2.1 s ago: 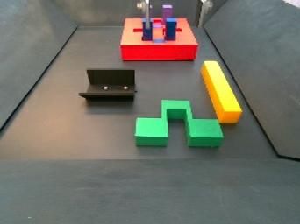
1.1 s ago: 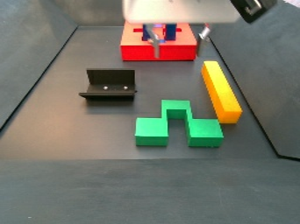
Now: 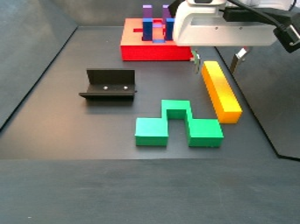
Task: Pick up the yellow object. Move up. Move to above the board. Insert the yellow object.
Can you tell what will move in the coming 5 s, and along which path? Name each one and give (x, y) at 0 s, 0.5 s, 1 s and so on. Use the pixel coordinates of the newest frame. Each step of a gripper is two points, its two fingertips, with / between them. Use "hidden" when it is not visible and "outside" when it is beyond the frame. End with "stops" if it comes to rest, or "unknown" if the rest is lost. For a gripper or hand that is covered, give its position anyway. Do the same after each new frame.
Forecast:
yellow rectangular bar: (220, 90) (220, 90) (220, 90) (220, 90) (220, 90) (221, 90) (223, 88) (222, 85) (222, 82) (235, 54) (255, 10)
gripper: (195, 71)/(229, 71) (196, 75)/(230, 75) (199, 80)/(233, 80) (201, 84)/(234, 84) (201, 89)/(234, 88) (207, 89)/(228, 89) (212, 87)/(226, 87) (212, 85)/(226, 84) (211, 84)/(226, 84) (217, 68)/(233, 68) (236, 7)/(256, 7)

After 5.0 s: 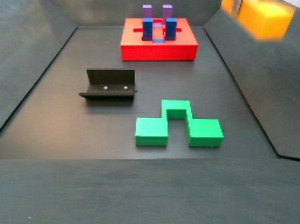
yellow rectangular bar: (255, 10) hidden hidden hidden hidden hidden (145, 1) (150, 5) (154, 7) (158, 9) (160, 10)
gripper: (236, 7)/(256, 7) outside outside outside outside outside outside (143, 1)/(155, 2) (150, 4)/(162, 5) (152, 7)/(164, 8) (151, 7)/(163, 8)

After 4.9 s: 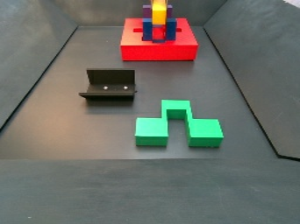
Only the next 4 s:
yellow rectangular bar: (159, 9) (160, 10) (161, 12) (159, 11) (159, 12) (159, 16) (157, 20) (158, 24) (158, 27)
gripper: (152, 7)/(164, 8) (151, 7)/(163, 8) (152, 10)/(164, 10) (149, 9)/(161, 9) (151, 10)/(162, 10) (151, 14)/(162, 14) (150, 20)/(161, 20) (151, 25)/(162, 24) (151, 27)/(162, 27)

